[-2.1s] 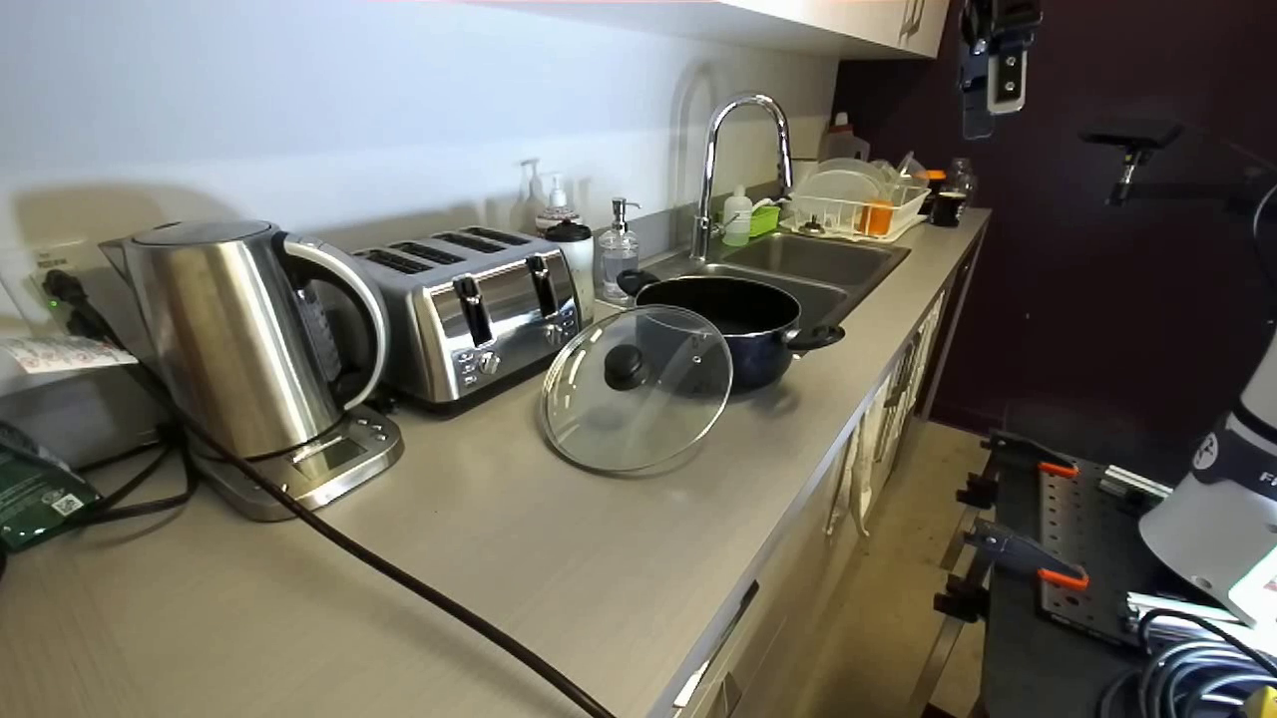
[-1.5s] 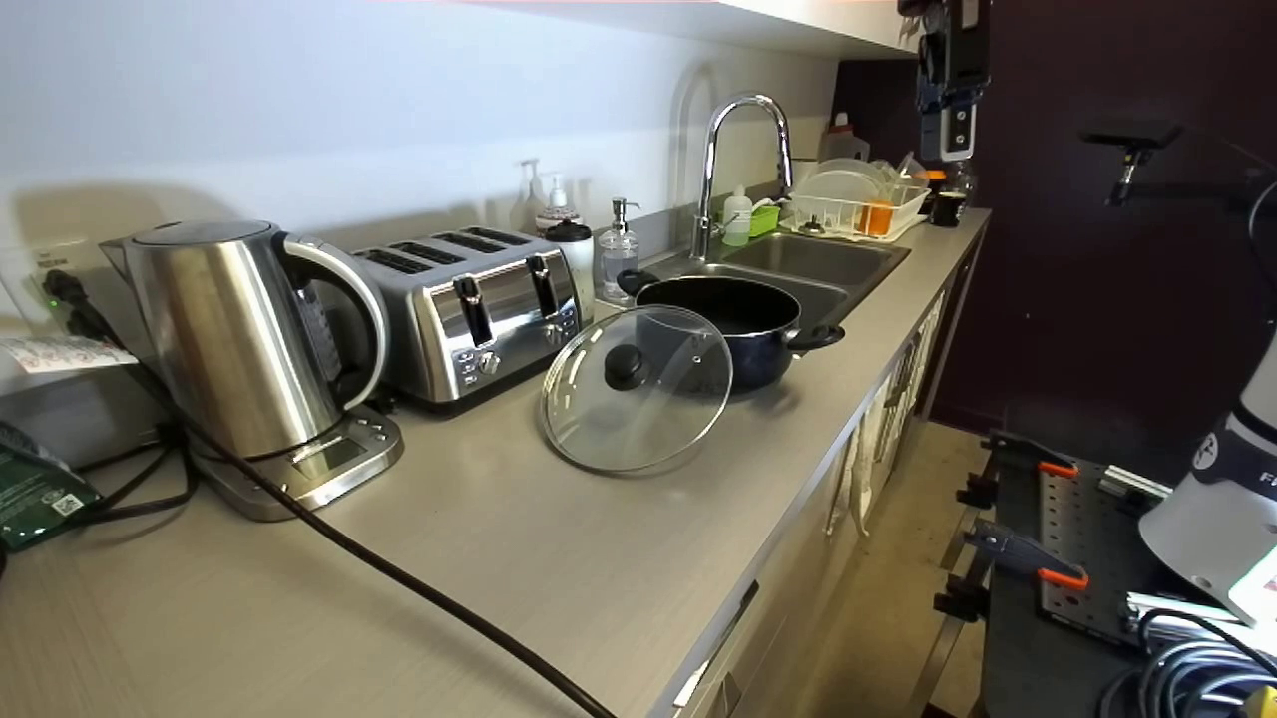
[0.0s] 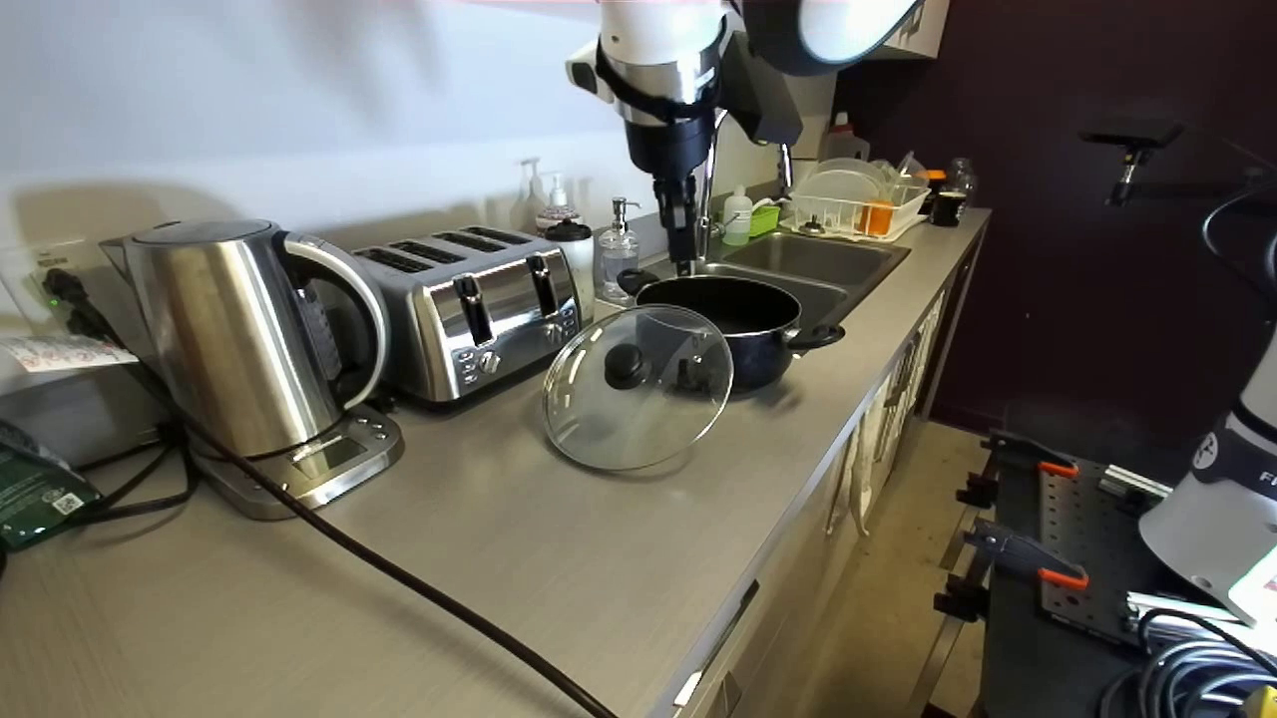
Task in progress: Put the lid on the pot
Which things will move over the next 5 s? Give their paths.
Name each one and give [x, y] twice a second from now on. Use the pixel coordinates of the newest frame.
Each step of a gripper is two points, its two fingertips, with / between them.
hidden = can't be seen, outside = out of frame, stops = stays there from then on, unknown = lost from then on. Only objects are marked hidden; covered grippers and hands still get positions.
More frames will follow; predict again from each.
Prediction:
black robot gripper: [682, 263]/[684, 275] [644, 304]/[651, 311] [619, 342]/[630, 344] [617, 365]/[629, 363] [616, 378]/[629, 372] stops

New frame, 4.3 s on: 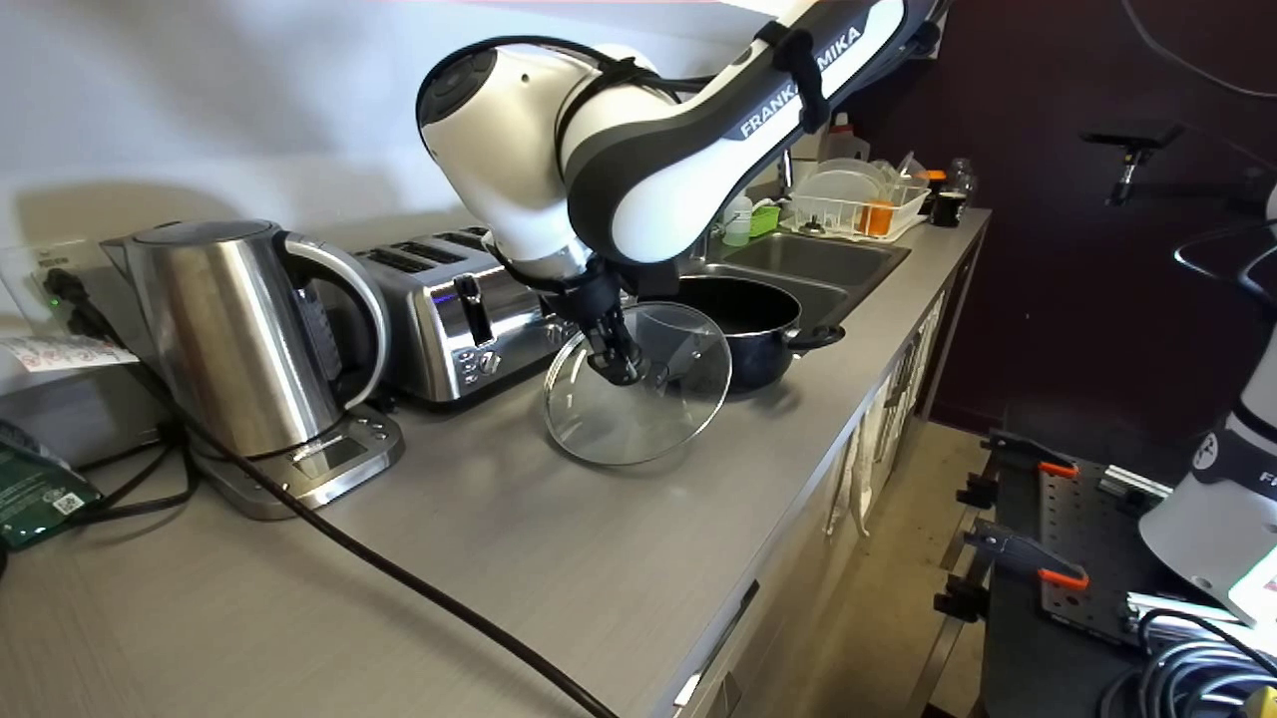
glass lid with black knob: [638, 383] [638, 383] [626, 386] [625, 365] [636, 338] [656, 305] [680, 274] [691, 264] [702, 255] [713, 248] [718, 254]
black robot gripper: [619, 379]/[626, 369] [618, 381]/[626, 369] [609, 382]/[619, 370] [609, 359]/[619, 350] [623, 329]/[632, 322] [652, 285]/[658, 279] [678, 252]/[676, 246] [692, 243]/[686, 239] [706, 235]/[695, 232] [721, 228]/[705, 226] [724, 236]/[708, 234]

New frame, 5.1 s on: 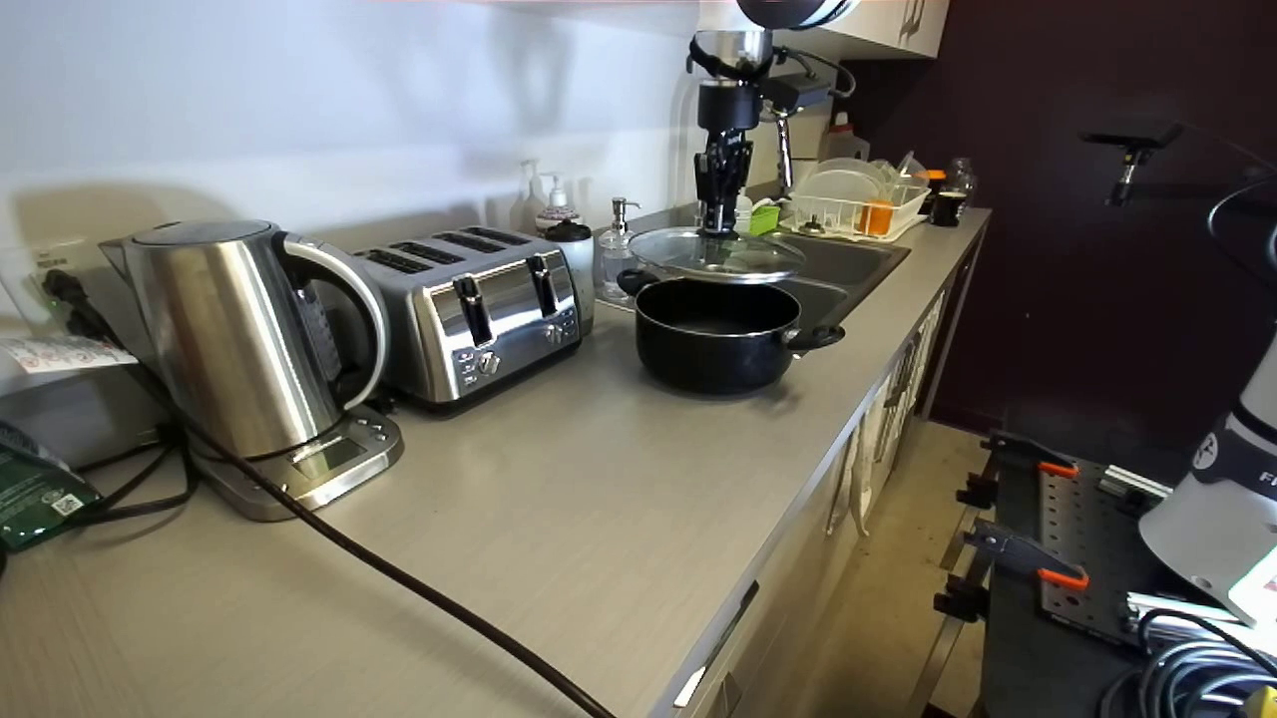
glass lid with black knob: [718, 255] [716, 268] [716, 281] [716, 287] [718, 291] [714, 293] [707, 295] [704, 295] [707, 297] [713, 299] [720, 299]
black robot gripper: [724, 237]/[708, 235] [722, 252]/[706, 250] [724, 265]/[708, 263] [724, 273]/[708, 271] [724, 279]/[710, 277] [720, 281]/[706, 279] [712, 284]/[699, 281] [708, 285]/[696, 281] [711, 287]/[699, 283] [717, 289]/[705, 285] [724, 289]/[712, 285]

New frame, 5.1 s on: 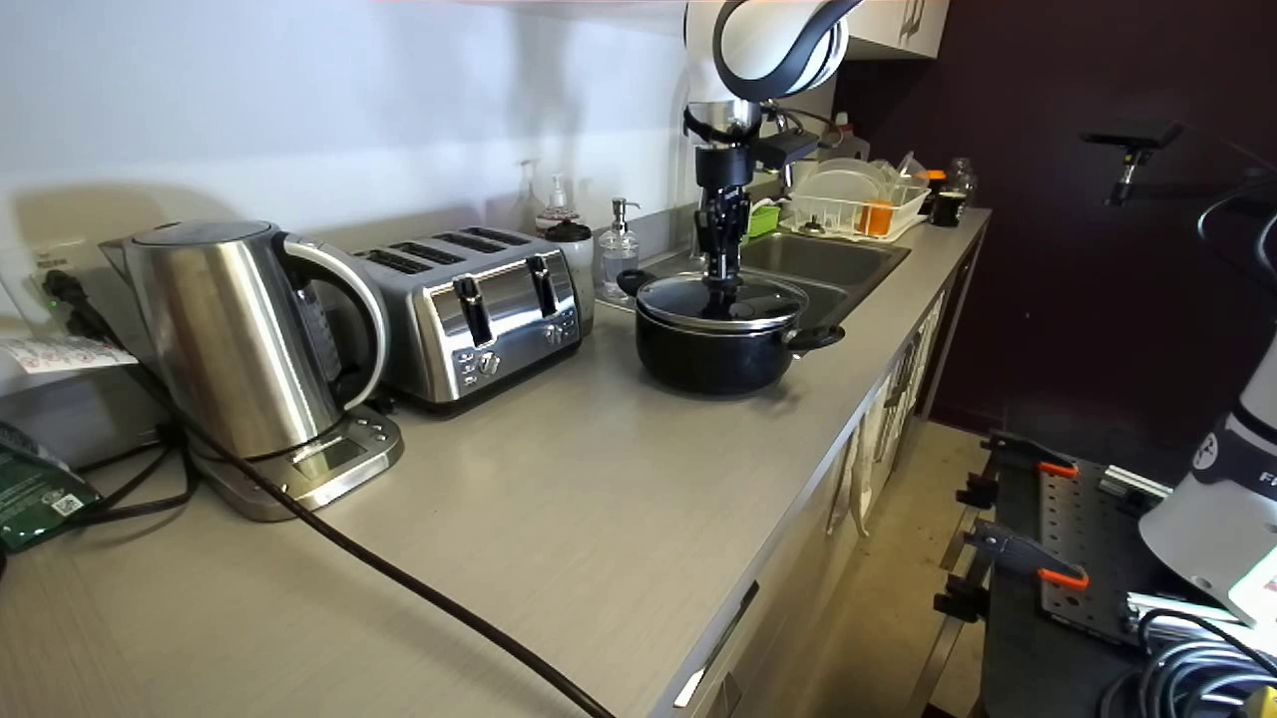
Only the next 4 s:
black robot gripper: [726, 289]/[714, 285] [726, 289]/[714, 285] [726, 289]/[714, 285] [726, 289]/[714, 285] [722, 291]/[711, 286] [716, 292]/[707, 287] [718, 291]/[711, 284] [733, 285]/[728, 275] [748, 279]/[745, 267]

